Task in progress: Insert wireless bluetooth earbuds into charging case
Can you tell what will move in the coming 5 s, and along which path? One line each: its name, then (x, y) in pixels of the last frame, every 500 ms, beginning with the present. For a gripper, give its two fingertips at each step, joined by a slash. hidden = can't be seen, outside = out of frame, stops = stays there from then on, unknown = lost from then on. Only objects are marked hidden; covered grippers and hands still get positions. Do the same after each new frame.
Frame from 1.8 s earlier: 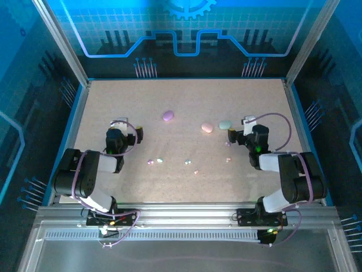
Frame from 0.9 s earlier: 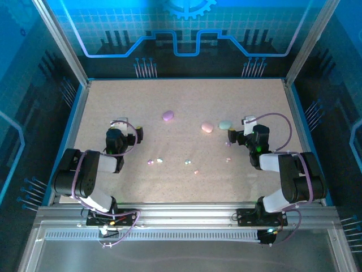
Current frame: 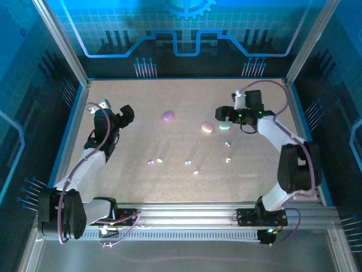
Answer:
robot's left gripper: (108, 118)/(126, 109) (132, 131)/(147, 123) (135, 131)/(150, 123) (136, 131)/(150, 123) (136, 131)/(150, 123) (138, 132)/(152, 125) (140, 132)/(152, 125) (159, 122)/(170, 119) (189, 126)/(198, 128) (197, 131)/(203, 133) (197, 130)/(201, 130)
robot's right gripper: (216, 113)/(228, 115) (198, 121)/(211, 119) (198, 127)/(210, 123) (199, 129)/(209, 125) (200, 130)/(209, 126) (200, 131)/(208, 126) (201, 132)/(207, 129) (199, 125)/(205, 119) (200, 134)/(205, 127) (198, 136)/(203, 128) (201, 140)/(208, 128)

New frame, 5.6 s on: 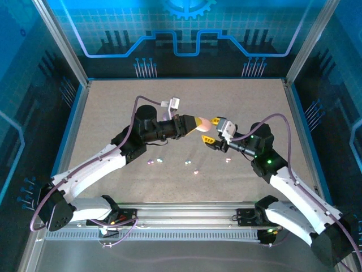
pink earbud charging case: (203, 125) (202, 124) (202, 123) (202, 123) (202, 122) (201, 121) (200, 124) (197, 129) stops
robot's left gripper: (198, 123)/(200, 122) (198, 123)/(200, 122) (198, 123)/(200, 121) (198, 122)/(200, 120) (198, 122)/(200, 120) (198, 121)/(199, 119) (193, 123)/(201, 122) (185, 125)/(192, 140) (192, 129)/(196, 143) (195, 128)/(198, 141) (195, 129)/(198, 140)
robot's right gripper: (202, 135)/(209, 122) (203, 132)/(209, 120) (203, 131)/(208, 120) (203, 129)/(207, 119) (203, 129)/(208, 119) (203, 128)/(207, 119) (202, 130)/(205, 123) (201, 134)/(202, 127) stops

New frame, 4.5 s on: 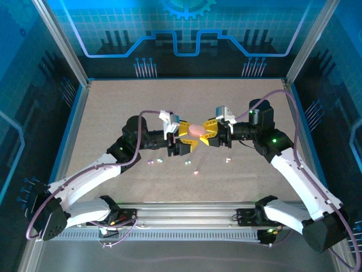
robot's right gripper: (201, 136)/(201, 129) (201, 136)/(201, 129) (201, 137)/(201, 129) (200, 138)/(201, 129) (200, 136)/(201, 127) (201, 128)/(203, 118) (204, 125)/(208, 115) (234, 117)/(242, 118) (233, 154)/(239, 158) (227, 157)/(234, 162) (223, 153)/(229, 157)

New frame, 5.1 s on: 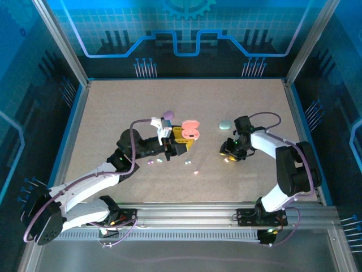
pink earbud: (227, 160) (227, 159) (227, 159) (227, 159) (227, 159) (227, 159) (227, 160) (225, 158) (215, 147) (204, 136) (201, 130)
robot's left gripper: (190, 131)/(193, 138) (190, 131)/(193, 138) (190, 131)/(193, 138) (190, 131)/(193, 138) (190, 131)/(193, 138) (190, 131)/(193, 138) (190, 131)/(193, 138) (190, 130)/(193, 137) (184, 127)/(188, 133) stops
robot's right gripper: (222, 153)/(228, 157) (221, 153)/(227, 155) (224, 157)/(229, 157) (223, 157)/(228, 157) (223, 157)/(227, 157) (223, 157)/(227, 157) (224, 158)/(228, 158) (223, 156)/(226, 156) (205, 134)/(207, 135) (201, 130)/(202, 132) (200, 125)/(201, 128)

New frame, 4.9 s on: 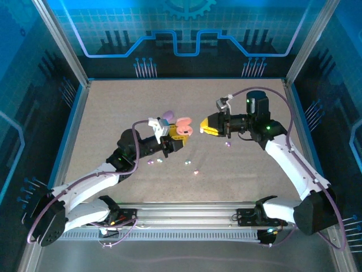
pink earbud: (202, 130) (198, 130) (195, 130) hidden hidden hidden hidden hidden hidden (184, 128) (182, 128)
robot's left gripper: (183, 128)/(187, 134) (186, 129)/(189, 136) (186, 128)/(190, 135) (188, 127)/(192, 134) (190, 129)/(193, 136) (190, 129)/(194, 136) (191, 129)/(194, 136) (191, 129)/(194, 136) (188, 127)/(192, 134) (179, 125)/(184, 132) (177, 125)/(182, 132)
robot's right gripper: (201, 125)/(202, 127) (196, 123)/(196, 126) (195, 123)/(195, 126) (191, 126)/(192, 127) (187, 126)/(189, 127) (185, 128)/(187, 129) (185, 129)/(189, 129) (186, 128)/(191, 129) (209, 124)/(215, 124) (212, 152)/(219, 154) (199, 168)/(205, 168)

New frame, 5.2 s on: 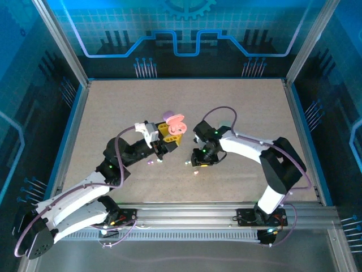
robot's left gripper: (176, 125)/(181, 132) (175, 125)/(180, 132) (175, 126)/(180, 133) (176, 126)/(180, 133) (177, 126)/(181, 133) (177, 126)/(181, 133) (177, 126)/(181, 133) (176, 126)/(181, 133) (176, 126)/(181, 133) (178, 127)/(182, 133) (184, 131)/(187, 138)
robot's right gripper: (194, 165)/(200, 165) (186, 165)/(192, 164) (187, 167)/(193, 166) (189, 168)/(195, 167) (192, 171)/(198, 170) (193, 172)/(199, 170) (190, 171)/(195, 170) (192, 173)/(197, 171) (193, 172)/(197, 171) (199, 155)/(202, 154) (203, 135)/(206, 135)

